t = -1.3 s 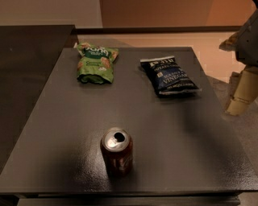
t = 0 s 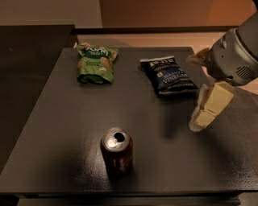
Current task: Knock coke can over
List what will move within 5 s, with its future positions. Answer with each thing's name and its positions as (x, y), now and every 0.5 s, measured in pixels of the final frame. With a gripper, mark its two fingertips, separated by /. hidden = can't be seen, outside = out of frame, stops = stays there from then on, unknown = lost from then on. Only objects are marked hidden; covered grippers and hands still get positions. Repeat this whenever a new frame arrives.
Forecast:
red coke can: (117, 153) (117, 153) (117, 153) (117, 153) (117, 153) (117, 153) (117, 153) (117, 144) (127, 127) (142, 107) (149, 99)
robot gripper: (187, 60)/(193, 130) (161, 69)/(173, 140) (137, 78)/(155, 152) (123, 89)/(150, 166) (112, 100)/(150, 179) (107, 113)/(142, 181) (105, 135)/(122, 168) (109, 126)/(122, 157) (121, 109)/(130, 138) (137, 89)/(143, 116) (144, 84)/(150, 109)

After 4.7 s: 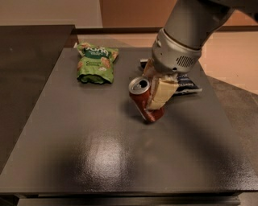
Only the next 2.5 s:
red coke can: (146, 100) (150, 99) (154, 98) (142, 108) (130, 119) (123, 126)
robot gripper: (142, 82)/(148, 108) (145, 84)/(152, 109) (148, 86)/(156, 110) (146, 90)/(159, 120) (145, 93)/(161, 129) (144, 95)/(162, 136)

